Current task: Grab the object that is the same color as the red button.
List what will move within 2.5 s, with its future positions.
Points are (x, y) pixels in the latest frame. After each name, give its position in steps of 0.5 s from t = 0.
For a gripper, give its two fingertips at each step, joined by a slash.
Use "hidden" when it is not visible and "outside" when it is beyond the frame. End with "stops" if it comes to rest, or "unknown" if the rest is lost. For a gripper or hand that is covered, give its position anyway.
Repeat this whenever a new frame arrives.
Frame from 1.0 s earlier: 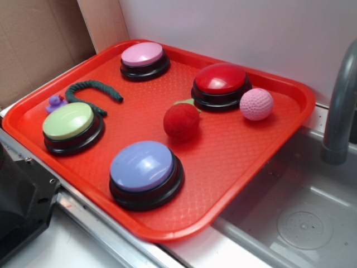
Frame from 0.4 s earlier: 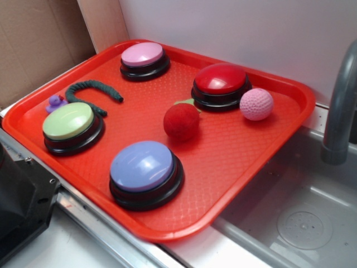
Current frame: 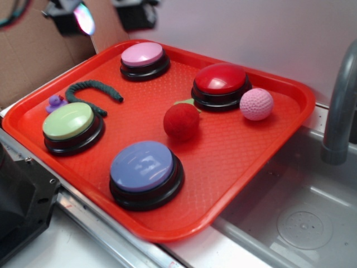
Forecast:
red plush strawberry: (182, 121) (182, 121) (182, 121) (187, 123) (180, 122) (143, 56)
robot's right gripper: (96, 41)/(144, 35) (130, 91)/(177, 87) (140, 100)/(186, 97) (168, 134)/(212, 135) (168, 131)/(200, 132) (126, 58)/(155, 56)

